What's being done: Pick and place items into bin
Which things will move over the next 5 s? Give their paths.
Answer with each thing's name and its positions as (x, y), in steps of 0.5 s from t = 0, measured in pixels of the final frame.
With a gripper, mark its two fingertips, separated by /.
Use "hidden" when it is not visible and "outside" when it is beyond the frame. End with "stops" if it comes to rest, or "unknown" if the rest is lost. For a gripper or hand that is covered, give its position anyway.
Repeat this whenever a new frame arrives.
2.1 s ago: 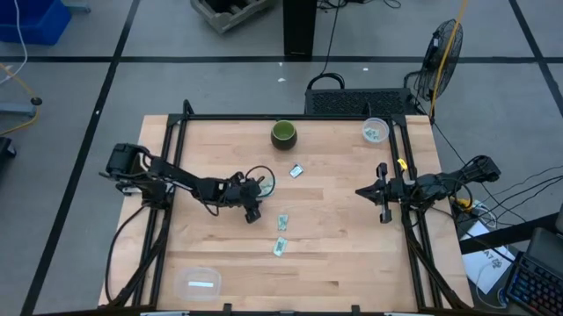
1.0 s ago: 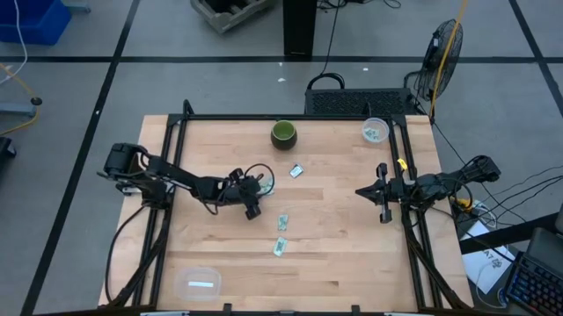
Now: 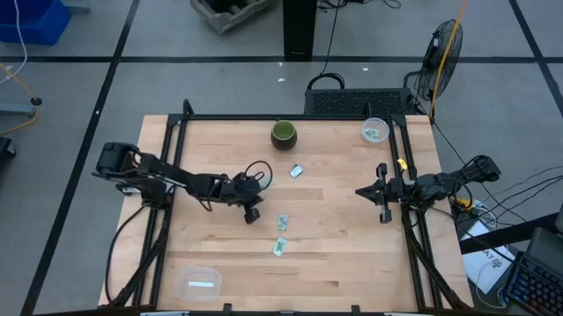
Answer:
mint green packet: hidden (244, 250) (208, 279) (200, 275) (199, 286) stops
robot's left gripper: (263, 200)/(263, 201) (241, 253)/(241, 254) (203, 286)/(203, 286) (193, 282)/(193, 282) (197, 278)/(199, 281) (227, 242)/(229, 247) (266, 218)/(268, 225) (281, 230)/(282, 237) (277, 252)/(277, 260) (280, 251)/(280, 259) (278, 247)/(279, 255)

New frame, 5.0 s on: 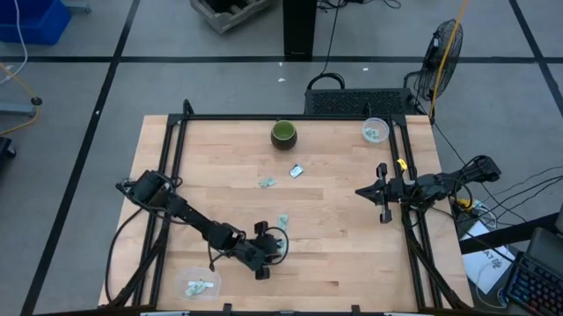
mint green packet: (280, 247) (280, 246) (263, 257) (246, 269) (234, 275) (223, 280) (212, 285) stops
robot's left gripper: (278, 247)/(279, 255) (278, 249)/(278, 251) (278, 262)/(278, 262) (252, 276)/(252, 276) (215, 291)/(215, 292) (206, 282)/(207, 284) (226, 252)/(228, 255) (258, 215)/(260, 219) (284, 215)/(285, 219) (284, 216)/(289, 229) (281, 207)/(287, 217)

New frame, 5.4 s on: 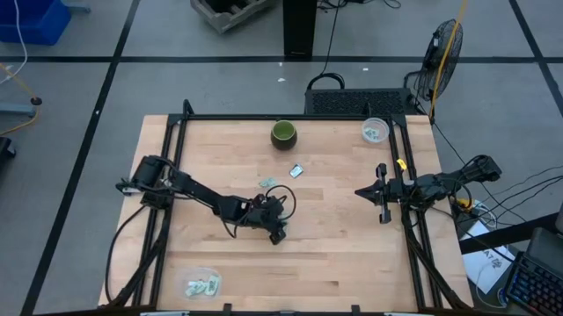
mint green packet: (282, 222) hidden hidden hidden (282, 250) (282, 252) (282, 253) (282, 253) (278, 254) (268, 257) (257, 260)
robot's left gripper: (282, 213)/(287, 222) (284, 213)/(288, 221) (285, 215)/(287, 219) (288, 219)/(290, 223) (287, 235)/(288, 239) (278, 249)/(279, 253) (284, 240)/(285, 246) (281, 236)/(285, 248) (282, 239)/(285, 251) (281, 242)/(283, 246) (276, 252)/(276, 253)

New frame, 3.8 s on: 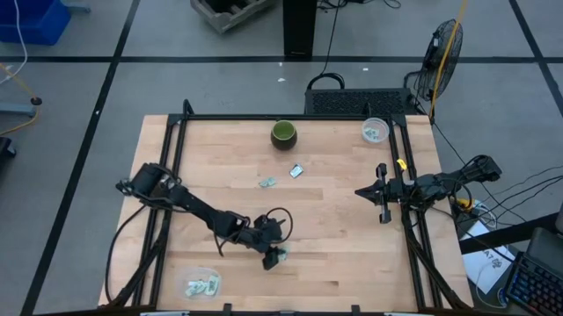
mint green packet: (282, 253) (272, 256) (261, 259) (251, 262) hidden hidden (205, 280) stops
robot's left gripper: (282, 239)/(285, 252) (281, 241)/(283, 248) (281, 251)/(281, 251) (254, 257)/(254, 258) (212, 278)/(212, 278) (207, 279)/(207, 280) (207, 269)/(209, 273) (235, 227)/(238, 232) (269, 187)/(272, 192) (285, 189)/(287, 194) (276, 195)/(277, 200)
robot's right gripper: (355, 192)/(355, 192) (355, 192)/(355, 192) (355, 192)/(355, 192) (355, 192)/(355, 192) (355, 192)/(355, 192) (355, 192)/(355, 192) (355, 192)/(355, 192) (355, 192)/(355, 192) (355, 192)/(355, 192) (358, 187)/(358, 187) (344, 184)/(345, 183)

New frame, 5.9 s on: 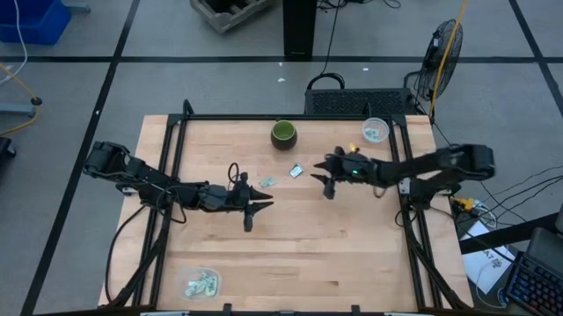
blue and white packet: (296, 171) (295, 172) (293, 171) (300, 174) (321, 161) (354, 128) (368, 123) (369, 125) stops
robot's right gripper: (313, 174)/(315, 167) (298, 170)/(301, 163) (298, 175)/(300, 170) (297, 182)/(298, 182) (324, 161)/(324, 161) (359, 127)/(359, 127) (371, 124)/(371, 124) (365, 127)/(372, 125) (331, 164)/(331, 163) (339, 187)/(339, 187) (350, 192)/(350, 192)

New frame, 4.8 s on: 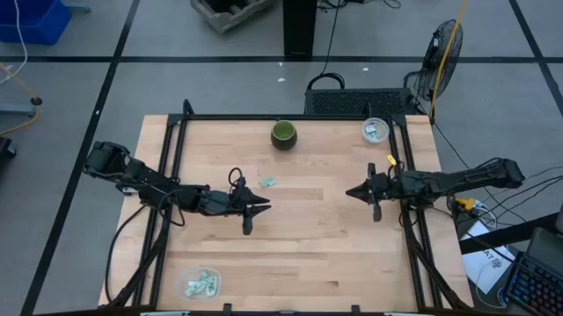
robot's left gripper: (270, 201)/(271, 206) (270, 201)/(271, 206) (263, 190)/(265, 193) (262, 183)/(266, 190) (266, 183)/(270, 191) (261, 181)/(265, 188) (260, 180)/(265, 187) (263, 182)/(268, 189) (267, 189)/(268, 189) (265, 207)/(266, 208) (232, 264)/(232, 265)

